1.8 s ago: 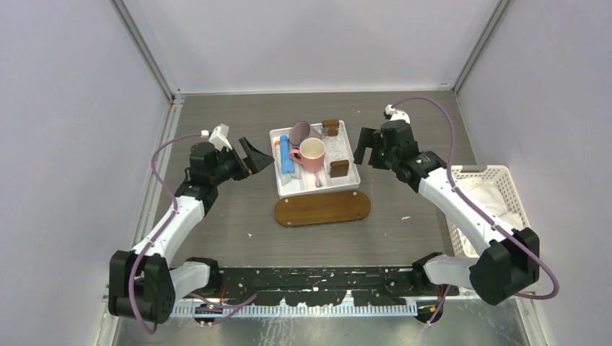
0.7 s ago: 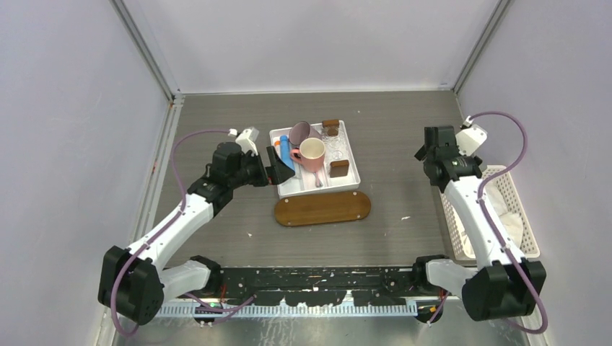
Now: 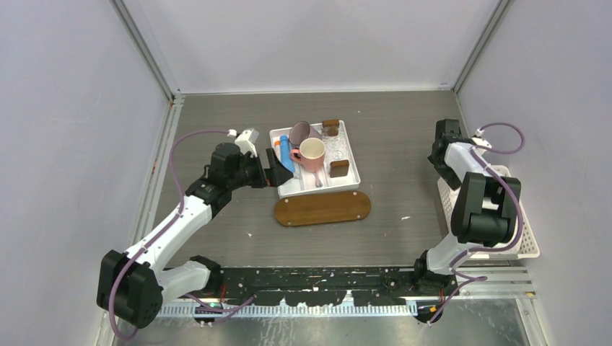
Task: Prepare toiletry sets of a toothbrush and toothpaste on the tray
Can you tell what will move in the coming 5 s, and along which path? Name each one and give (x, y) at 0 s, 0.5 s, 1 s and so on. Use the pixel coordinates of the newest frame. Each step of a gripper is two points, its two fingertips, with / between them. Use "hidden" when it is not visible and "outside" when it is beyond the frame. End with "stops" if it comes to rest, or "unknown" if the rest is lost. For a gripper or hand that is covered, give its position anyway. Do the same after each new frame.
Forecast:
white perforated basket with cloths: (489, 211) (483, 200) (463, 161) (420, 121) (406, 101) (402, 97) stops
robot's left gripper: (271, 175)/(292, 174) (270, 177)/(291, 177) (270, 179)/(291, 179) (270, 184)/(292, 182) (274, 184)/(296, 182) (276, 179)/(298, 176) (261, 155)/(287, 154) (262, 181)/(265, 181) (264, 189)/(276, 187) (274, 188)/(284, 187) (277, 178)/(281, 177)
robot's right gripper: (441, 168)/(457, 188) (440, 157)/(447, 167) (422, 142)/(425, 144) (365, 120)/(369, 121) (365, 116)/(369, 115) (351, 114)/(373, 108) (356, 100)/(383, 101) (356, 168)/(363, 168) (356, 174)/(364, 174) (353, 175)/(359, 175) (352, 172)/(354, 172)

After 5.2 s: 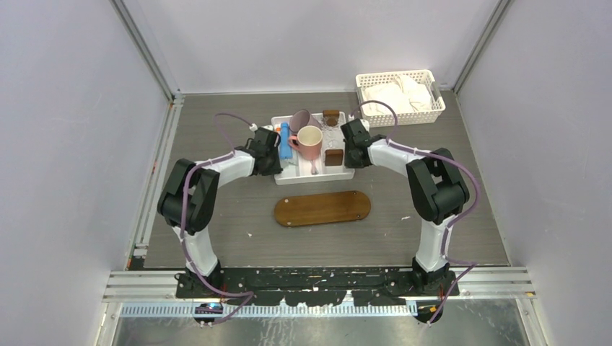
pink mug: (309, 141) (306, 138) (306, 138) (306, 138) (306, 138) (306, 138) (306, 138) (306, 138) (305, 140) (305, 141) (334, 126)
robot's left gripper: (276, 171)/(280, 171) (267, 163)/(281, 160) (267, 182)/(271, 181) (279, 226)/(283, 225) (281, 225)/(285, 224) (274, 222)/(286, 221) (251, 160)/(280, 155) (248, 157)/(276, 152) (246, 163)/(273, 158) (246, 162)/(273, 158) (249, 158)/(276, 153)
robot's right gripper: (350, 166)/(352, 166) (345, 156)/(368, 158) (379, 179)/(390, 181) (378, 208)/(387, 210) (372, 211)/(380, 213) (372, 199)/(387, 203) (331, 129)/(345, 130) (316, 130)/(330, 130) (313, 137)/(319, 137) (317, 137)/(318, 137) (344, 121)/(346, 121)

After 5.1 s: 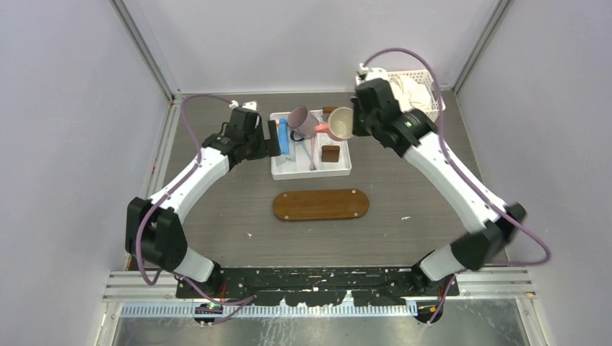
pink mug: (339, 123) (387, 177) (382, 185) stops
mauve mug with black handle: (302, 120) (305, 122) (305, 125) (304, 126) (304, 126) (297, 127) (257, 147) (235, 196) (241, 205) stops
robot's left gripper: (252, 154)/(279, 150) (276, 133)/(300, 131) (285, 127)/(309, 127) (292, 123)/(315, 125) (305, 120)/(315, 122) (312, 124)/(313, 124) (261, 134)/(263, 134) (235, 200)/(241, 199) (237, 197)/(248, 195) (236, 194)/(248, 192) (232, 193)/(246, 190)
robot's right gripper: (356, 122)/(358, 122) (404, 180)/(406, 181) (397, 191)/(399, 192) (390, 185)/(405, 191) (388, 183)/(404, 189) (385, 181)/(400, 188) (385, 171)/(400, 177) (362, 134)/(384, 142) (339, 128)/(360, 133) (332, 132)/(352, 134) (330, 132)/(348, 134)

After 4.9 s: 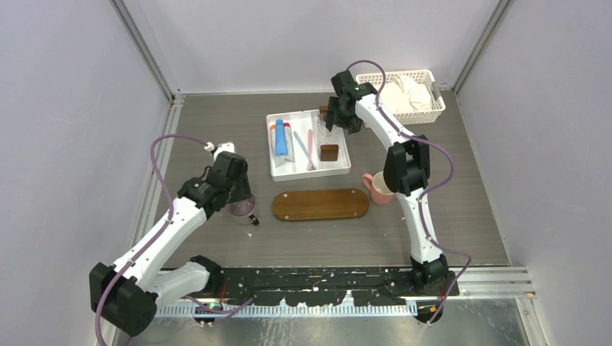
clear holder with wooden ends: (328, 134) (329, 135) (333, 138) (330, 129) (328, 150) (325, 173) (322, 197) stops
robot's left gripper: (232, 193)/(247, 190) (231, 193)/(245, 190) (229, 194)/(244, 191) (230, 195)/(244, 193) (229, 194)/(243, 193) (230, 195)/(244, 193) (234, 192)/(247, 191) (237, 190)/(250, 189) (238, 189)/(251, 188) (232, 175)/(262, 170) (232, 173)/(261, 169)
robot's right gripper: (330, 131)/(348, 133) (334, 132)/(340, 133) (339, 133)/(345, 133) (335, 120)/(342, 118) (320, 178)/(322, 173) (319, 182)/(320, 176) (322, 189)/(322, 184) (319, 195)/(319, 181) (316, 190)/(316, 166) (311, 121)/(318, 119) (298, 134)/(307, 132)

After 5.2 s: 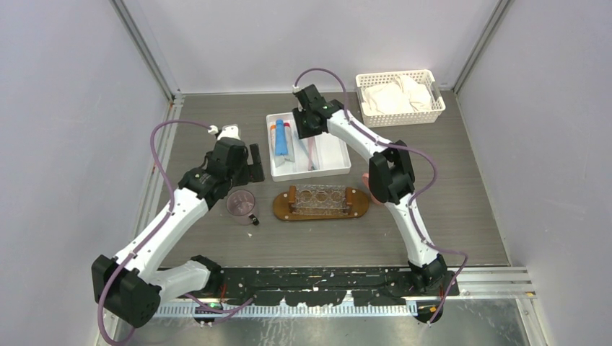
light blue toothbrush: (304, 150) (307, 150) (310, 150) (333, 132) (363, 152) (393, 195) (383, 193) (388, 187) stops
robot's left gripper: (232, 175)/(260, 170) (232, 177)/(260, 173) (232, 179)/(260, 174) (229, 177)/(257, 172) (233, 178)/(260, 174) (237, 182)/(263, 179) (236, 183)/(262, 180) (235, 185)/(261, 181) (234, 187)/(260, 183) (229, 186)/(257, 182) (225, 187)/(254, 182)
robot's right gripper: (299, 137)/(307, 135) (300, 148)/(308, 146) (304, 146)/(305, 146) (311, 108)/(313, 108) (370, 149)/(372, 149) (390, 187)/(392, 186) (381, 190)/(383, 190) (386, 187)/(388, 187) (380, 183)/(393, 181) (353, 125)/(370, 124) (306, 150)/(318, 148)

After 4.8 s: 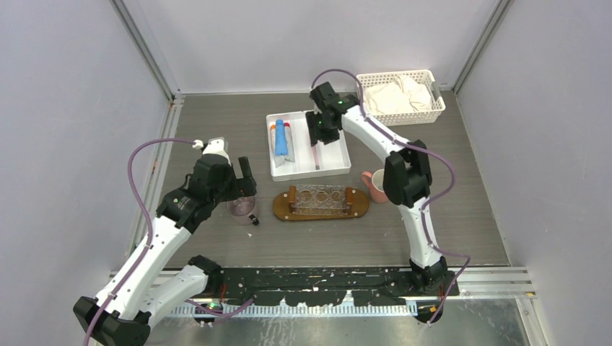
white plastic bin: (308, 144) (308, 144) (308, 144) (311, 144) (314, 143) (315, 143) (315, 143) (315, 143) (317, 143) (322, 142) (327, 142)
pink toothbrush: (314, 149) (314, 149) (314, 149) (317, 148) (322, 147) (322, 147) (322, 147) (322, 147) (324, 147) (327, 147) (331, 146)
blue toothpaste tube: (280, 138) (280, 138) (280, 138) (283, 138) (287, 139) (288, 140) (288, 140) (288, 140) (290, 139) (295, 138) (300, 137)
robot's right gripper: (313, 144)/(324, 142) (300, 145)/(311, 144) (303, 146)/(312, 146) (305, 149)/(314, 147) (312, 149)/(321, 148) (313, 140)/(322, 138) (312, 136)/(321, 134) (311, 139)/(319, 137) (314, 138)/(322, 136) (322, 139)/(330, 138) (327, 137)/(333, 138)

